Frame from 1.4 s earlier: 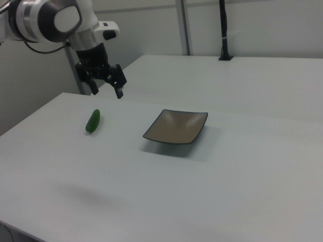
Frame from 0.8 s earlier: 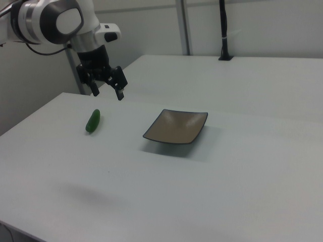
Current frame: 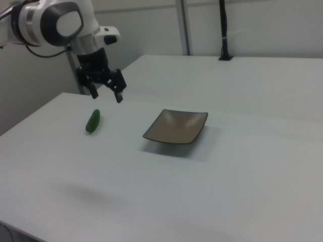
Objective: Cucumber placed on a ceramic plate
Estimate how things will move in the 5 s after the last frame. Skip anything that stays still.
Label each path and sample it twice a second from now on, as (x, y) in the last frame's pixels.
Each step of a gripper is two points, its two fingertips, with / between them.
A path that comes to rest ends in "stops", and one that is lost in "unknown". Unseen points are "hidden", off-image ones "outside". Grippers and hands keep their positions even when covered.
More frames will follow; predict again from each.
green cucumber: (93, 121) (93, 121) (93, 121) (93, 121) (93, 121) (93, 121) (93, 121) (93, 121) (93, 116) (94, 110) (95, 103)
gripper: (120, 101)/(97, 98) (115, 105)/(92, 102) (111, 95)/(90, 92) (102, 91)/(84, 88) (103, 99)/(85, 95) (101, 112)/(84, 110) (98, 119)/(82, 117) (99, 125)/(84, 124) (98, 128)/(90, 127) (99, 125)/(91, 124) (96, 101)/(88, 99)

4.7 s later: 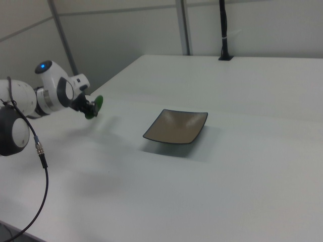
green cucumber: (94, 107) (96, 101) (99, 94) (103, 88) (138, 95) (173, 103) (178, 113) (177, 124) stops
gripper: (97, 116)/(89, 116) (94, 92)/(86, 90) (89, 89)/(81, 87) (104, 95)/(94, 94) (144, 97)/(134, 96) (178, 113)/(169, 111) (180, 126)/(171, 125) (180, 130)/(167, 128) (180, 123)/(161, 119) (153, 101)/(132, 98) (123, 101)/(100, 97)

